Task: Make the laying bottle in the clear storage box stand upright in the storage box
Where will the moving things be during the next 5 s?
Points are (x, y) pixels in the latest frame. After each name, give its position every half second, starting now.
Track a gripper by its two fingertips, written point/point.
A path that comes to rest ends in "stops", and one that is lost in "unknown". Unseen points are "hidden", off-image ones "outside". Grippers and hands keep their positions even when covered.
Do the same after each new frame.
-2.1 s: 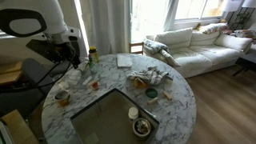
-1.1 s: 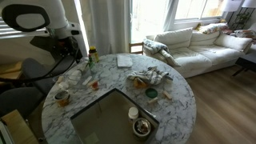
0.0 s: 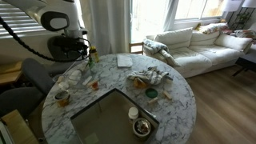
gripper: (83, 59)/(70, 58) (82, 66)/(70, 64) (85, 68)/(74, 67) (85, 69)/(77, 68) (84, 71)/(76, 70) (82, 72)/(75, 71) (82, 74)/(75, 72) (81, 72)/(79, 72) (82, 73)/(76, 73) (84, 73)/(72, 72) (84, 75)/(72, 74)

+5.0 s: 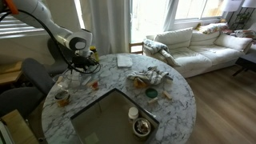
clear bottle with blue cap: (77, 76) (78, 75) (78, 74) (78, 72) (78, 71) (78, 70) (78, 69) hidden hidden hidden hidden
gripper: (84, 75)/(72, 74) (85, 75)/(74, 75) (84, 77)/(77, 77) (83, 76)/(78, 76) (81, 73)/(75, 72) (83, 72)/(77, 72) (83, 71)/(77, 72) (83, 68)/(78, 68) (85, 68)/(80, 68) (87, 65)/(82, 65) (88, 65)/(82, 65)

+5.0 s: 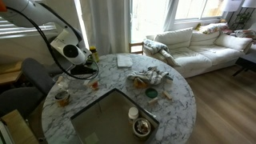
green-labelled bottle: (91, 64) (96, 65) (97, 66) stops
gripper: (88, 65)/(82, 65) (90, 70)/(81, 71) (90, 72)/(81, 73) (88, 75)/(83, 75) (86, 77)/(81, 78) (88, 72)/(76, 73) (92, 71)/(80, 72) (90, 70)/(78, 71) (90, 72)/(79, 74) (93, 72)/(82, 73) (91, 74)/(84, 75)

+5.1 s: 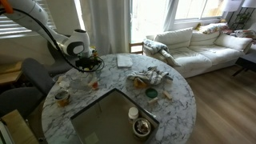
clear bottle with blue cap: (84, 76) (83, 75) (83, 73) (82, 72) (81, 71) hidden hidden hidden hidden hidden hidden
gripper: (91, 74)/(85, 75) (90, 69)/(84, 70) (86, 65)/(81, 66) (85, 62)/(79, 63) (85, 61)/(80, 62) (89, 61)/(84, 61) (90, 66)/(84, 66) (91, 62)/(86, 63) (91, 62)/(85, 63) (90, 62)/(85, 63) (89, 60)/(83, 61)

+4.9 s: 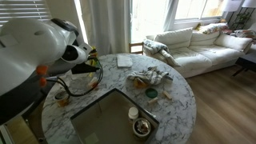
gripper: (89, 59)/(84, 60) (88, 62)/(82, 63) (86, 65)/(80, 65) (82, 65)/(76, 65) (80, 67)/(74, 65) (83, 67)/(77, 66) (87, 70)/(81, 71) (86, 69)/(80, 70) (84, 69)/(79, 70) (86, 68)/(74, 69) (83, 59)/(69, 59)

